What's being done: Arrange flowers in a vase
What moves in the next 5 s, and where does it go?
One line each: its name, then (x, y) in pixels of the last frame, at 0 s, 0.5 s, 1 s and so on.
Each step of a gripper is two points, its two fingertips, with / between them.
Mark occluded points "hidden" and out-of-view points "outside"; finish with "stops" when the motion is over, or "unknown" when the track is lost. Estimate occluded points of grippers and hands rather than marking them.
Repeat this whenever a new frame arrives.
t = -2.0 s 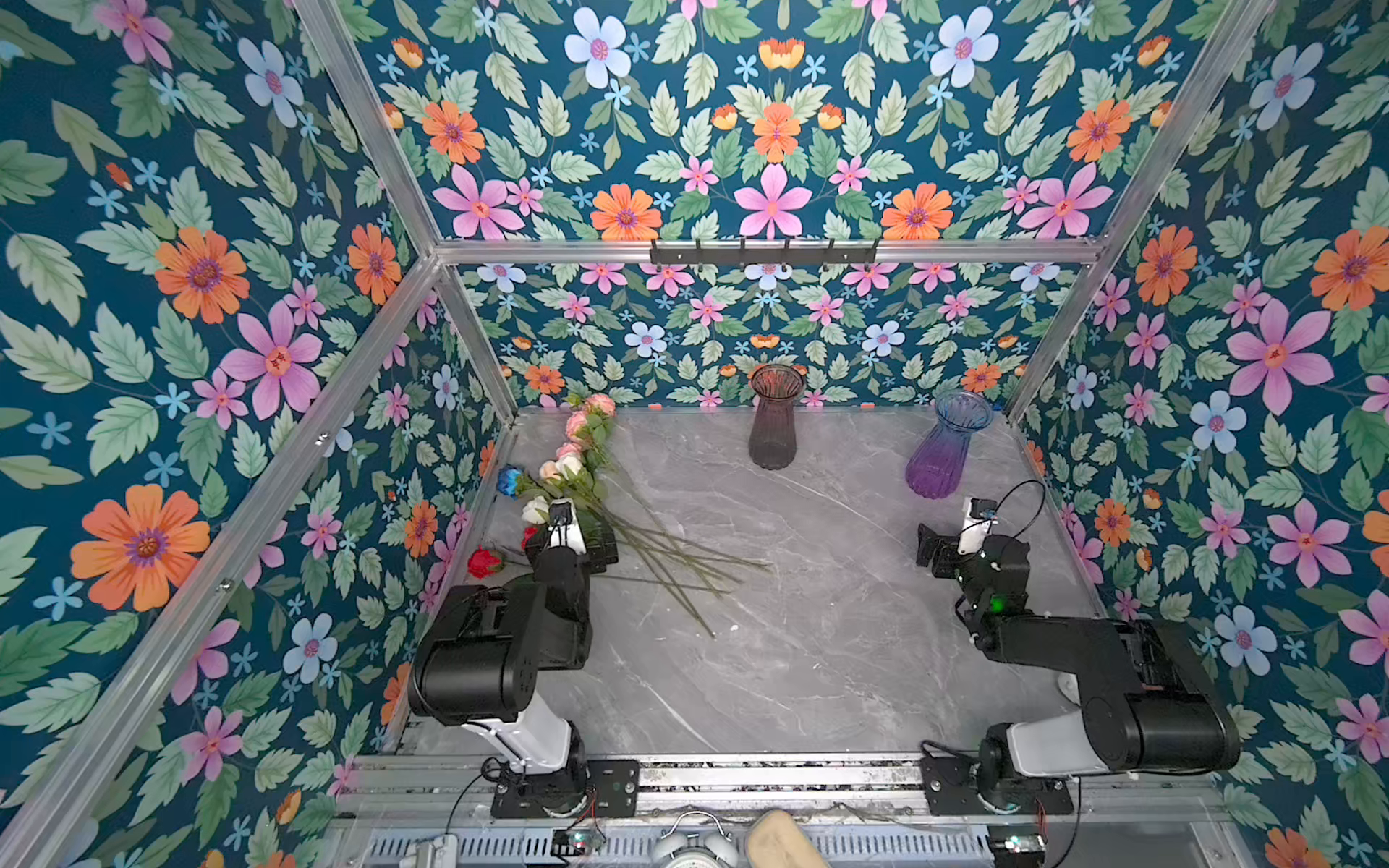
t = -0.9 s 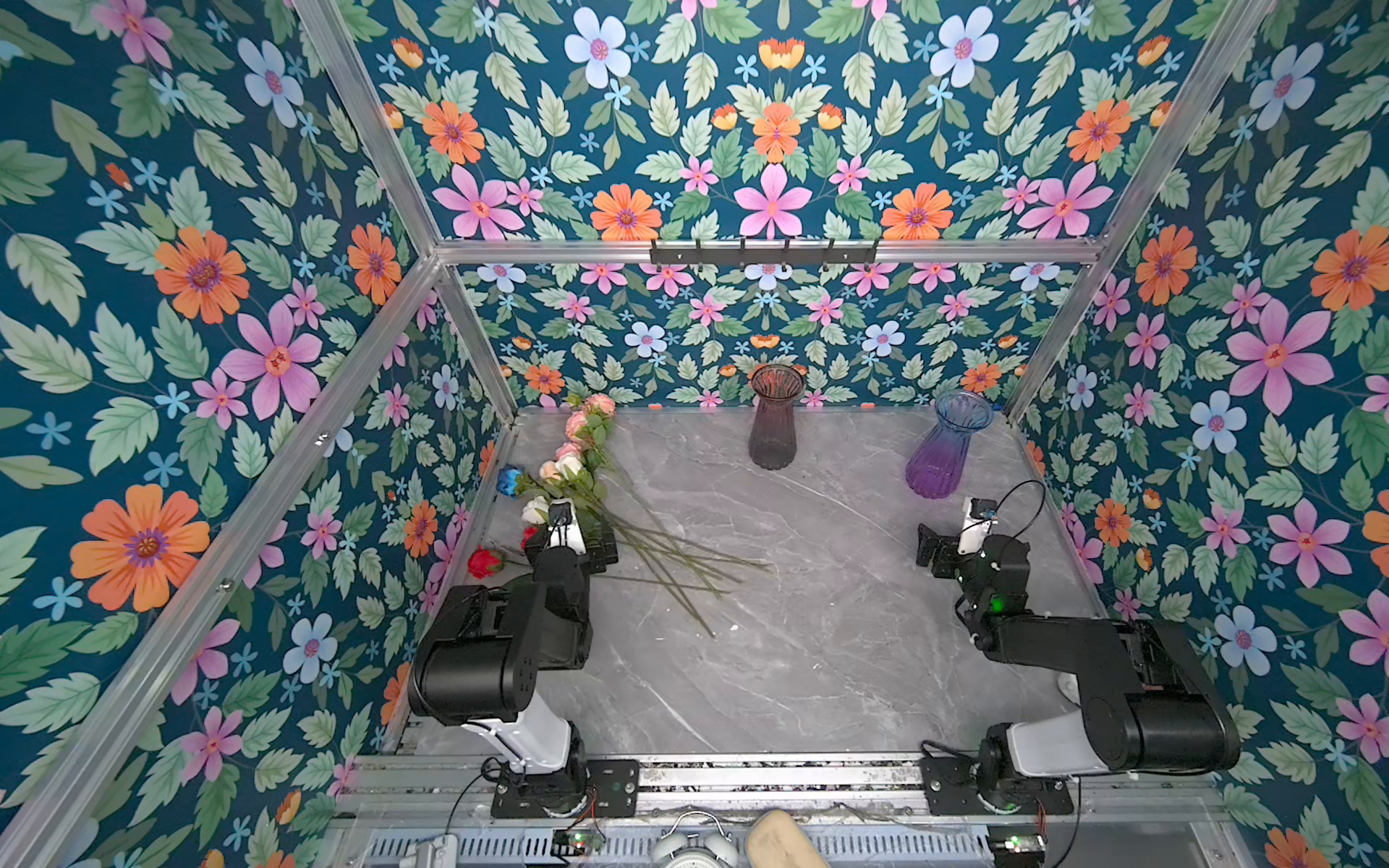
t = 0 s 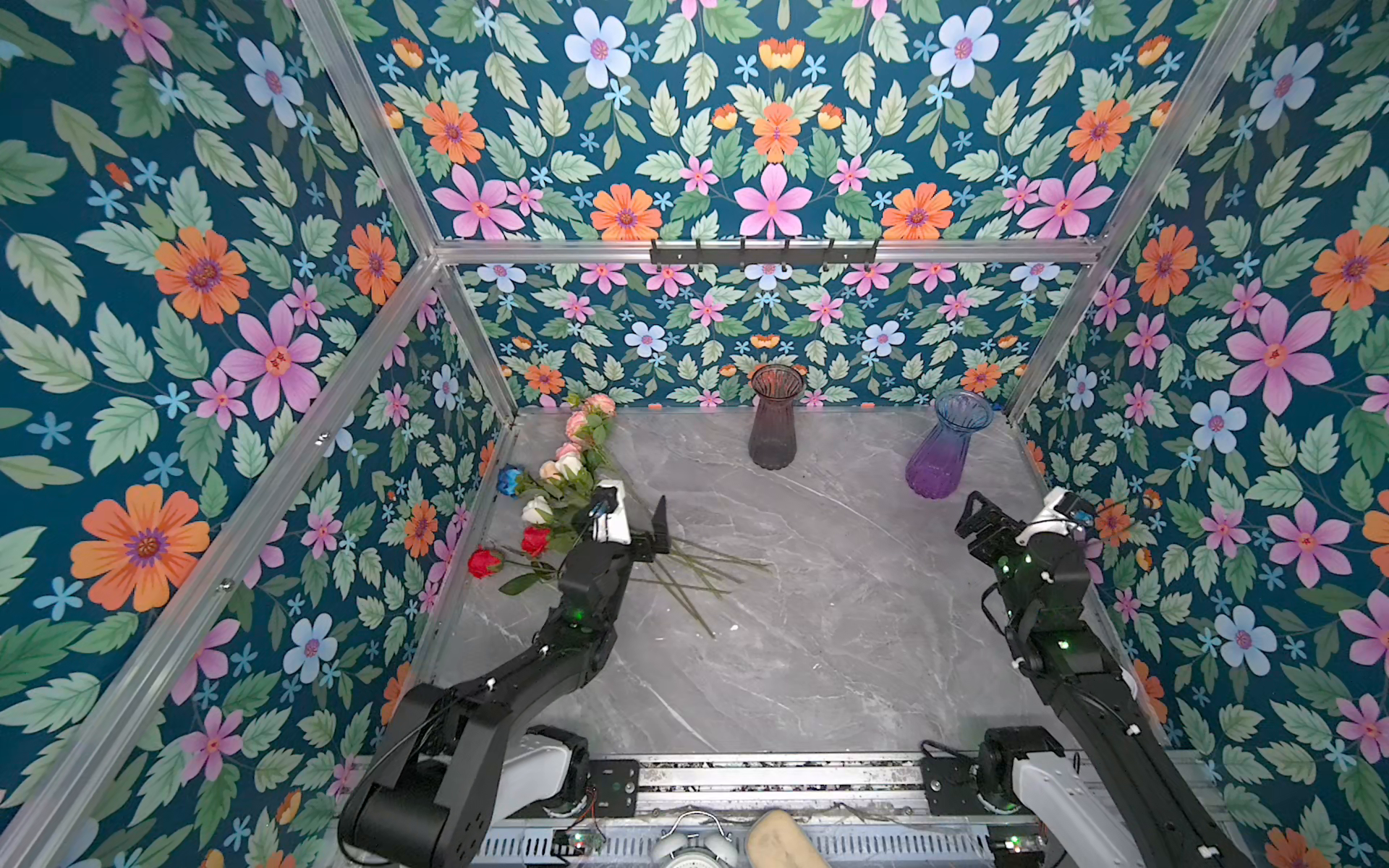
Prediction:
robot's left gripper: (603, 495)/(658, 497) (552, 533)/(603, 513) (575, 532)/(622, 513) (590, 525)/(634, 509) (593, 524)/(636, 509) (599, 525)/(641, 510) stops
robot's right gripper: (974, 495)/(1017, 525) (758, 545)/(803, 534) (752, 427)/(796, 427) (811, 373)/(830, 385) (797, 378)/(807, 389) (795, 380)/(805, 388) (795, 380)/(804, 385) (793, 382)/(802, 388) (793, 384)/(801, 389) (797, 388)/(806, 393) (805, 396)/(811, 399)

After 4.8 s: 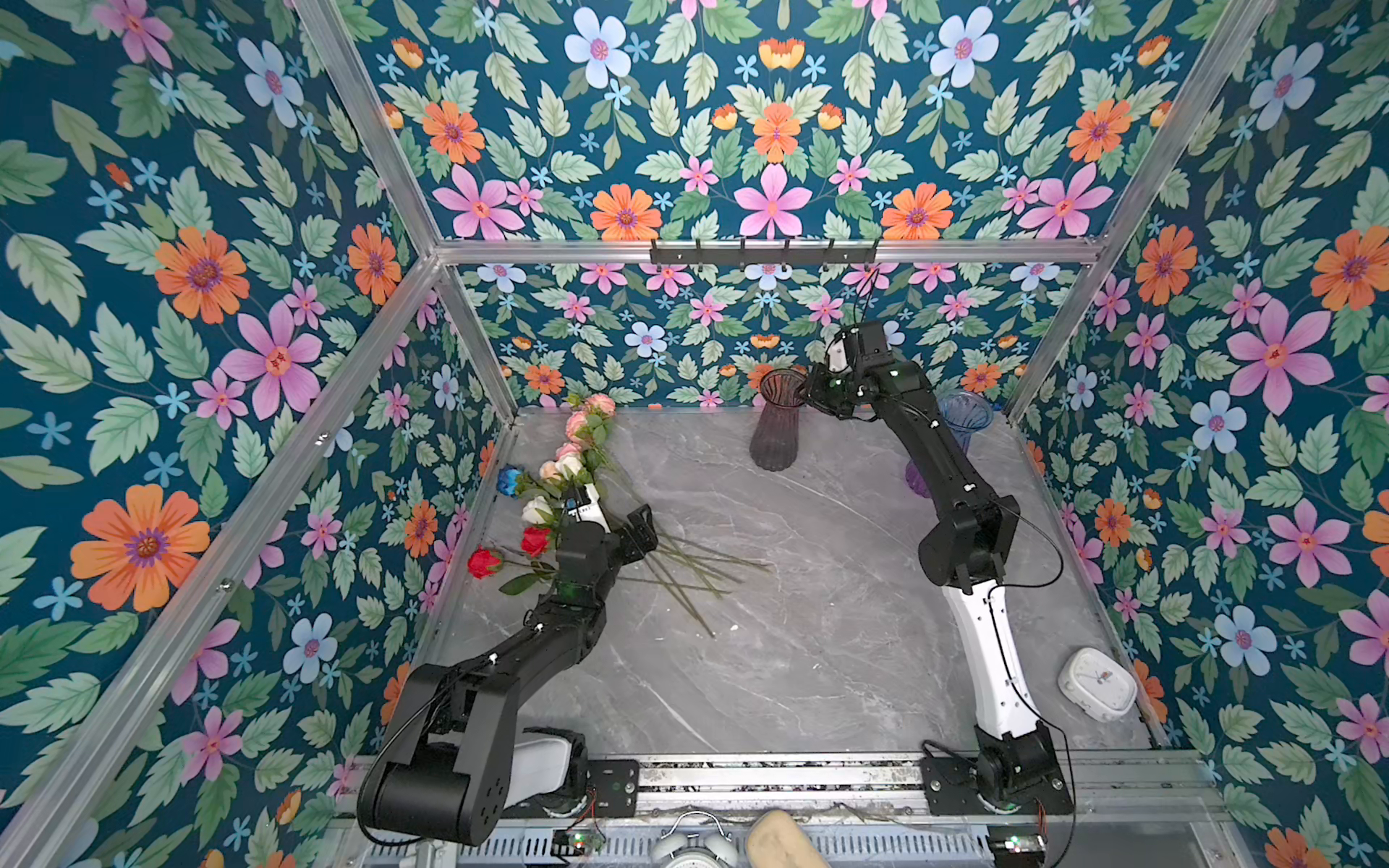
smoky plum glass vase: (777, 421) (781, 426) (810, 463) (818, 560) (805, 581) (795, 595) stops
robot's left gripper: (606, 522)/(646, 508) (607, 520)/(647, 507) (606, 517)/(646, 503) (606, 518)/(646, 504) (605, 518)/(646, 504) (605, 518)/(646, 505) (603, 518)/(648, 504) (588, 503)/(620, 489) (610, 468)/(629, 458) (621, 490)/(636, 482) (634, 463)/(635, 463)
robot's right gripper: (800, 391)/(809, 396) (809, 399)/(812, 401) (838, 427)/(842, 428) (851, 523)/(855, 525) (825, 559)/(828, 559) (817, 563)/(821, 563) (802, 547)/(835, 549) (897, 535)/(923, 546) (873, 594)/(892, 609) stops

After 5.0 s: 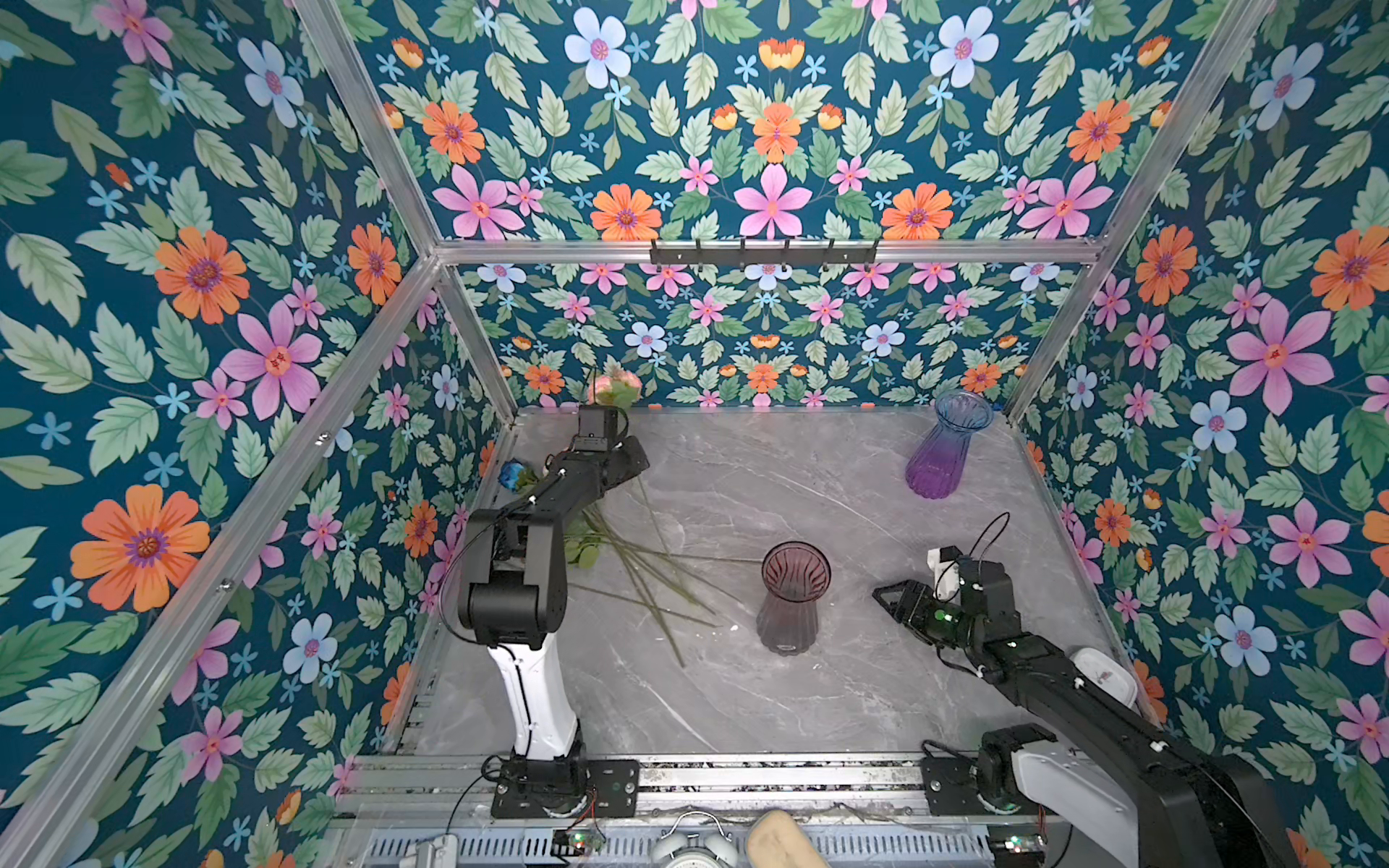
peach-pink multi-bloom rose stem: (623, 438) (686, 338) (784, 274) (903, 297) (947, 286) (1021, 244) (914, 323) (840, 402) (799, 409) (760, 406) (749, 402)
robot's left gripper: (633, 459)/(634, 458) (656, 376)/(658, 376) (765, 390)/(766, 390) (830, 433)/(831, 434) (812, 424)/(839, 447) (686, 470)/(744, 480) (628, 510)/(679, 494) (620, 525)/(669, 506) (622, 535)/(671, 515) (585, 559)/(616, 542) (596, 525)/(602, 522)
robot's right gripper: (875, 592)/(891, 605) (912, 533)/(933, 538) (851, 455)/(854, 447) (826, 402)/(829, 398) (838, 398)/(839, 397) (888, 358)/(889, 356) (837, 421)/(839, 419) (790, 505)/(791, 503) (797, 533)/(826, 500) (845, 594)/(870, 565) (873, 634)/(902, 616)

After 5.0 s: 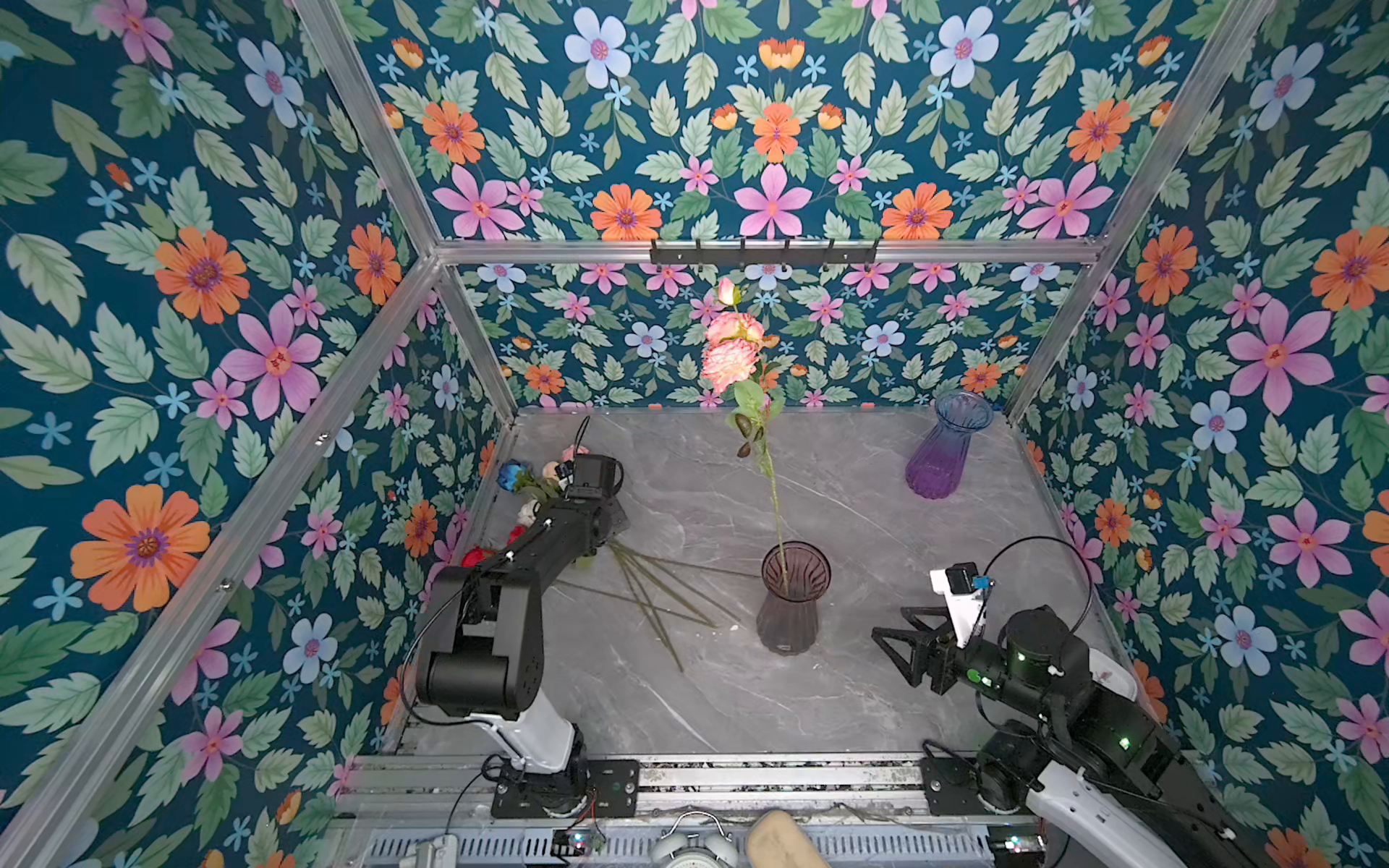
white rose: (605, 536) (605, 536) (599, 527) (579, 434) (649, 356) (759, 346) (831, 404) (853, 455) (868, 476) stops
robot's left gripper: (596, 527)/(601, 524) (599, 533)/(605, 530) (598, 519)/(600, 518) (602, 437)/(603, 436) (668, 377)/(669, 378) (796, 390)/(797, 391) (839, 462)/(840, 463) (825, 458)/(842, 478) (748, 466)/(767, 480) (581, 513)/(602, 504) (588, 540)/(597, 533)

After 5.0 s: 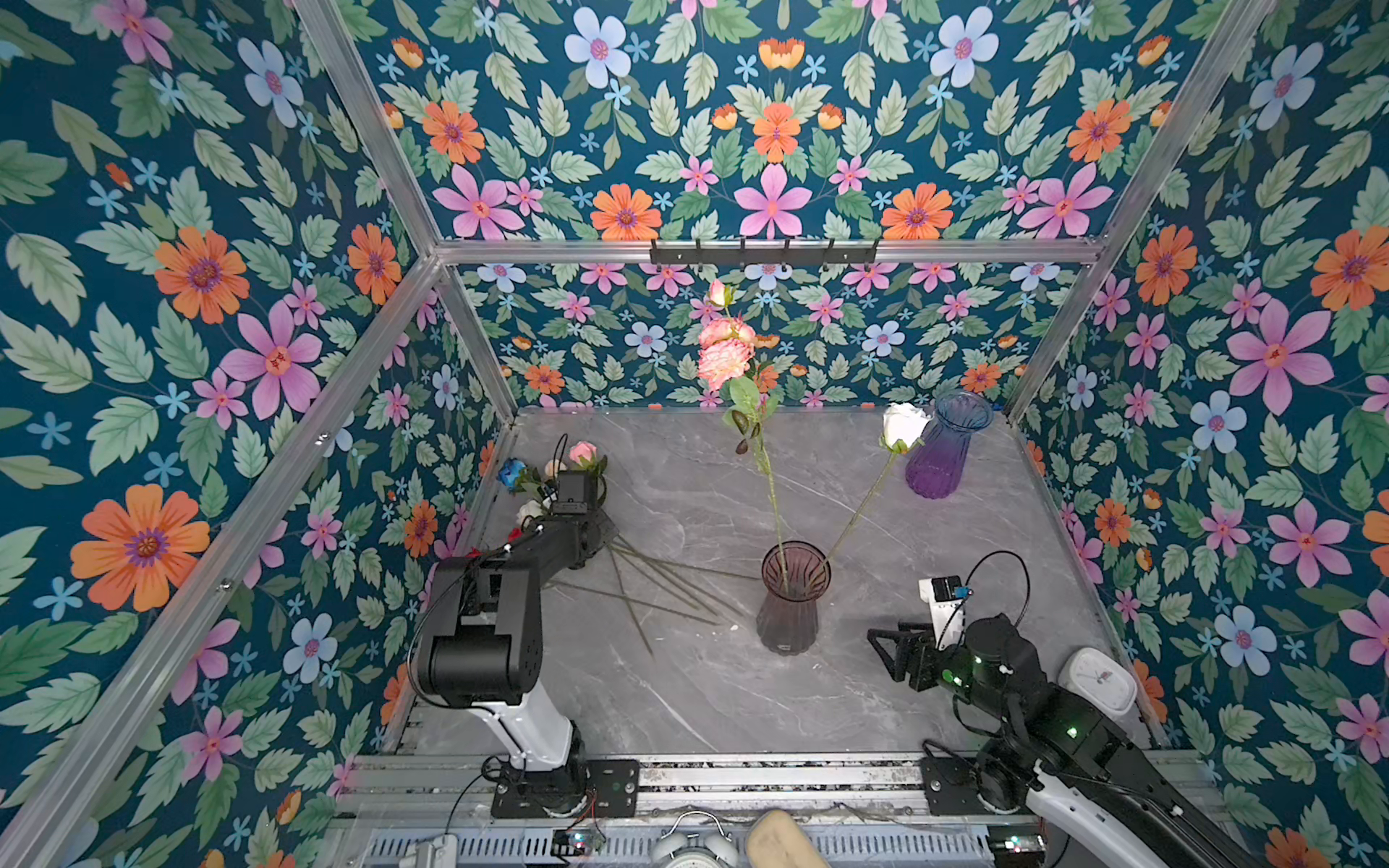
cream rose with leaves: (597, 523) (599, 523) (601, 523) (590, 489) (602, 513) (614, 533) (616, 531) (619, 529) (619, 529) (622, 516) (580, 392)
robot's left gripper: (588, 540)/(597, 533) (591, 517)/(601, 509) (598, 515)/(598, 514) (588, 467)/(589, 467) (595, 522)/(606, 515) (601, 536)/(617, 525) (634, 537)/(639, 533) (622, 538)/(634, 529) (631, 541)/(640, 535) (638, 530)/(638, 530) (618, 446)/(619, 446)
robot's right gripper: (868, 635)/(899, 628) (868, 636)/(899, 629) (868, 636)/(898, 629) (868, 636)/(898, 629) (869, 636)/(899, 629) (868, 637)/(898, 630) (868, 637)/(898, 630) (868, 637)/(898, 630) (868, 637)/(898, 630) (867, 637)/(898, 630) (877, 601)/(904, 593)

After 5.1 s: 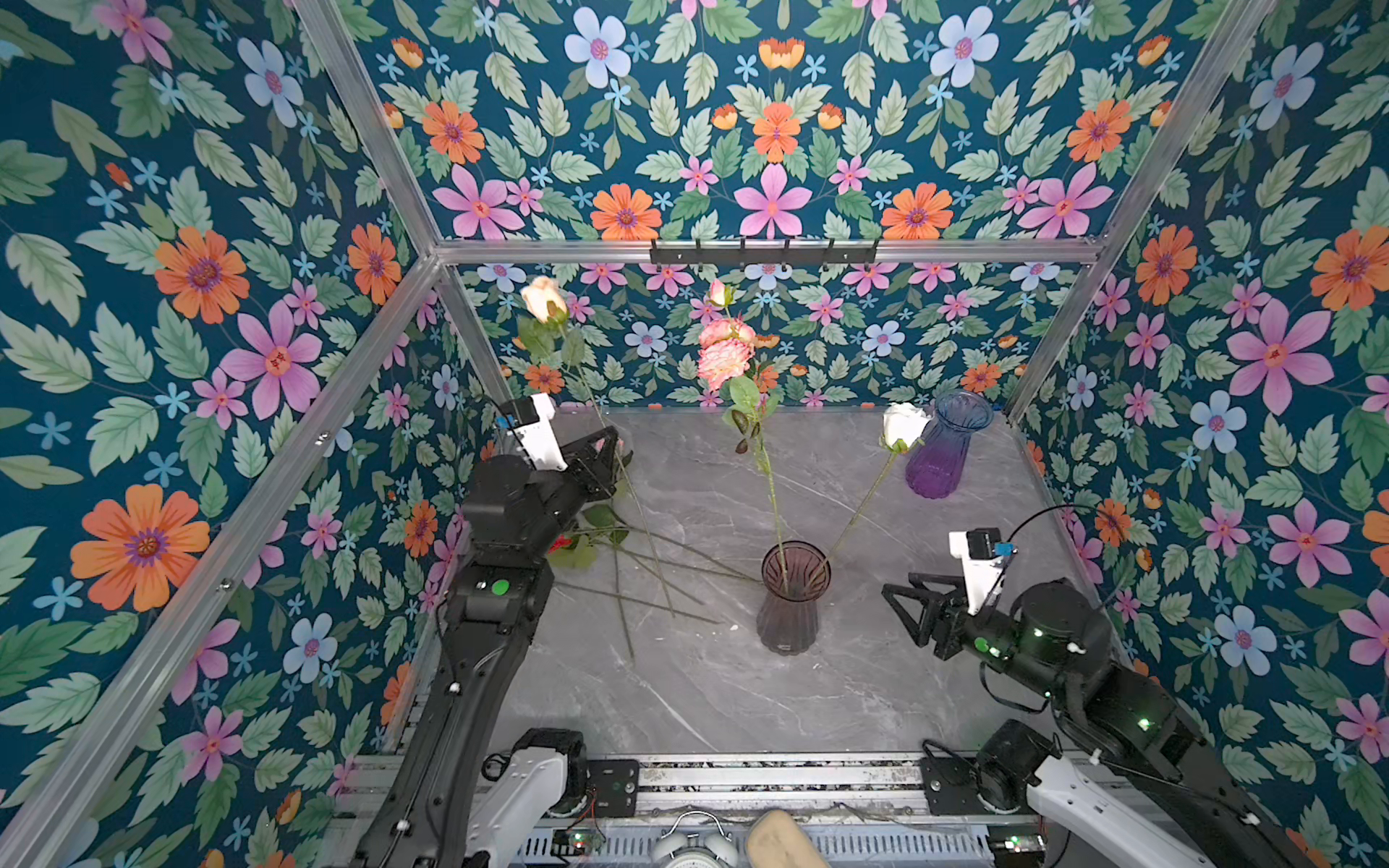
cream rose with leaves: (573, 373) (653, 299) (800, 325) (851, 339) (885, 361) (898, 386) (868, 418) (836, 455) (860, 460) stops
robot's left gripper: (615, 432)/(616, 431) (706, 412)/(706, 413) (805, 432)/(805, 433) (816, 453)/(818, 458) (707, 457)/(759, 481) (640, 467)/(699, 471) (641, 471)/(699, 473) (637, 476)/(687, 474) (605, 546)/(630, 531) (629, 546)/(644, 527) (642, 528)/(649, 515)
robot's right gripper: (883, 589)/(909, 579) (853, 504)/(868, 481) (826, 421)/(840, 403) (808, 410)/(809, 409) (893, 396)/(895, 394) (864, 430)/(866, 428) (838, 472)/(839, 471) (841, 493)/(883, 455) (888, 552)/(929, 517) (904, 601)/(942, 577) (912, 600)/(951, 575)

